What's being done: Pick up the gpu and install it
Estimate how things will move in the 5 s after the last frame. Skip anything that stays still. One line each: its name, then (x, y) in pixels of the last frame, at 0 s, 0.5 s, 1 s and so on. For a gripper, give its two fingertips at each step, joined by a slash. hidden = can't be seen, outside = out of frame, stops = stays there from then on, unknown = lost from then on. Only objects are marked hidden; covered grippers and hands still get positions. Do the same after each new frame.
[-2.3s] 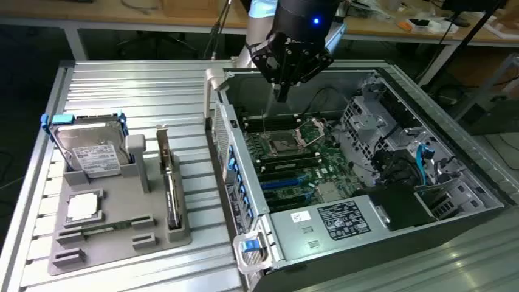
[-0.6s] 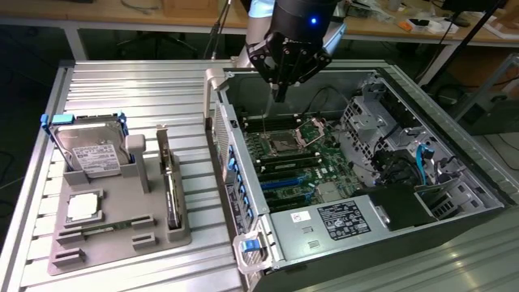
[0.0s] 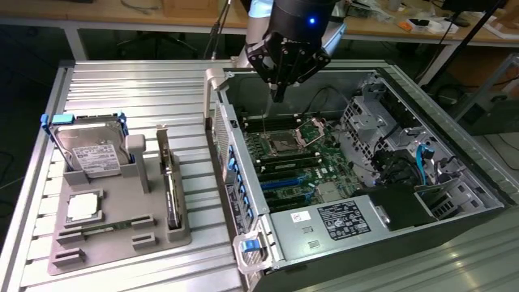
gripper: (276, 98)/(276, 98) (276, 98)/(275, 98) (275, 98)/(275, 98) (274, 98)/(274, 98) (274, 98)/(273, 98) (274, 98)/(273, 98) (274, 98)/(273, 98) (274, 98)/(273, 98) (274, 98)/(273, 98) (271, 98)/(271, 98) (266, 98)/(266, 98)

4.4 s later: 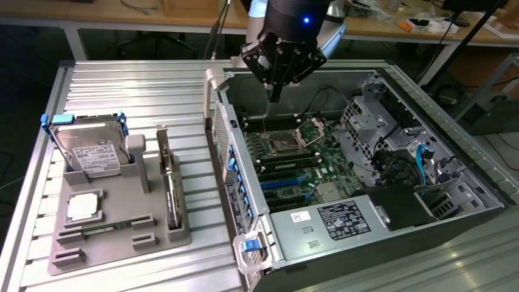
gripper: (272, 98)/(272, 98) (267, 98)/(266, 98) (265, 98)/(264, 98) (264, 98)/(264, 98) (263, 98)/(263, 98) (262, 99)/(261, 99) (260, 99)/(260, 99) (258, 99)/(258, 99) (256, 99)/(256, 99) stops

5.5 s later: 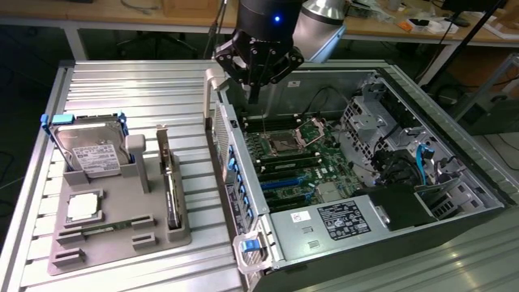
gripper: (251, 99)/(251, 99) (250, 99)/(249, 99) (248, 99)/(248, 99) (247, 99)/(247, 99) (245, 99)/(245, 99) (243, 100)/(243, 100) (242, 100)/(241, 100) (240, 100)/(240, 100) (238, 100)/(238, 100) (235, 100)/(235, 100) (233, 100)/(232, 100)

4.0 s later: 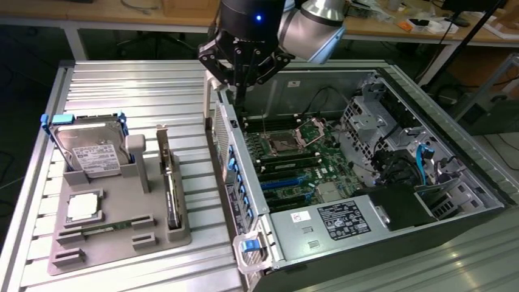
gripper: (238, 100)/(238, 100) (235, 100)/(235, 100) (233, 100)/(232, 100) (229, 100)/(229, 100) (226, 101)/(225, 101) (223, 101)/(223, 101) (220, 101)/(220, 101) (217, 101)/(217, 101) (214, 101)/(214, 101) (211, 101)/(211, 101) (209, 102)/(208, 102)

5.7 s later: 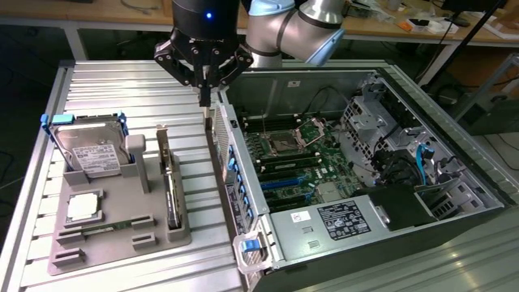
gripper: (205, 102)/(204, 102) (202, 102)/(202, 102) (200, 102)/(199, 102) (196, 102)/(196, 102) (191, 103)/(191, 103) (186, 103)/(186, 103) (182, 103)/(182, 103) (179, 103)/(178, 103) (175, 104)/(175, 104) (171, 104)/(171, 104) (168, 104)/(167, 104)

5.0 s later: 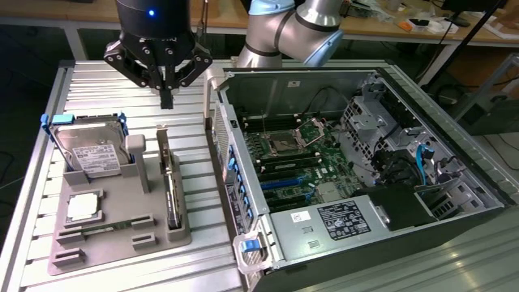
gripper: (168, 104)/(167, 104) (166, 104)/(165, 104) (165, 104)/(165, 104) (164, 104)/(164, 104) (164, 104)/(163, 104) (162, 105)/(162, 105) (161, 105)/(161, 105) (161, 104)/(161, 104) (161, 104)/(161, 104) (174, 103)/(147, 104) (179, 102)/(142, 103)

